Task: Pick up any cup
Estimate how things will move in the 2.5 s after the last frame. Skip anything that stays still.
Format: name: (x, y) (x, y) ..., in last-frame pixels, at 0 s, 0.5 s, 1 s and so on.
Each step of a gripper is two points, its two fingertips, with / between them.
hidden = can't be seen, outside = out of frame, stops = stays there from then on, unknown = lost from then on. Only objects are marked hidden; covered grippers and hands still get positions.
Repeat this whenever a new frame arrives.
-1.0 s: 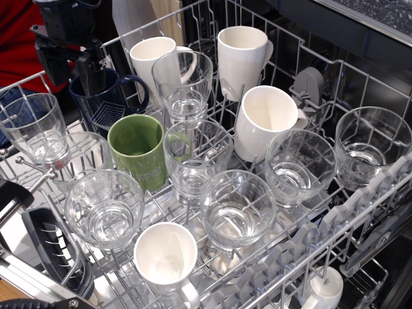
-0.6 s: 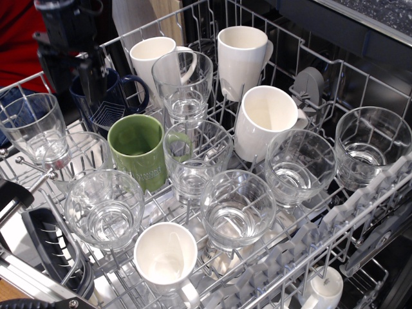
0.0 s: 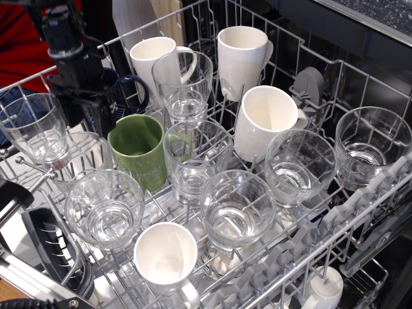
black robot gripper: (74, 125)/(105, 135) (79, 143)/(110, 153) (82, 168)/(115, 176) (88, 177)/(114, 182) (99, 175)/(108, 178) (94, 173)/(104, 175)

